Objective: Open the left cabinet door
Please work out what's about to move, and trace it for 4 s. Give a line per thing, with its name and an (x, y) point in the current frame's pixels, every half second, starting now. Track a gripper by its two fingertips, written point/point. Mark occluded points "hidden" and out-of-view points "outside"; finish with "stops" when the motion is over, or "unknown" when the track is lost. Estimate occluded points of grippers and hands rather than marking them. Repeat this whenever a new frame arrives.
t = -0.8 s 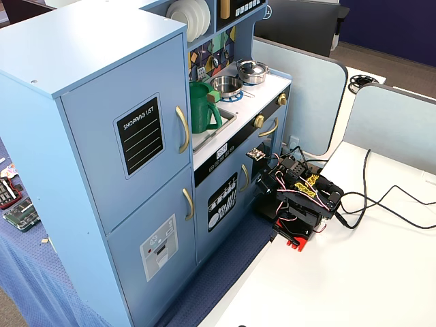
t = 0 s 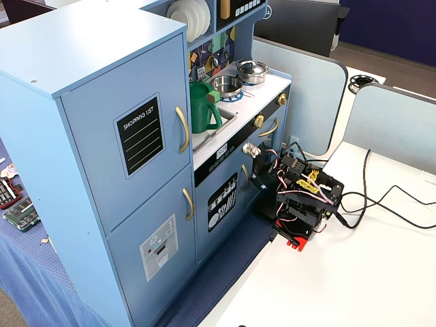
blue cabinet door with shopping list: (135, 135) (136, 136) (137, 136) (145, 140) (151, 147) (155, 155) (159, 162) stops
gripper: (247, 184)/(246, 185) (194, 139)/(193, 145) (179, 136)/(179, 142) (207, 142)/(209, 149) (217, 128)/(217, 128) (201, 145)/(201, 145) (205, 170)/(206, 170) (240, 170)/(240, 171) (261, 192)/(261, 192)

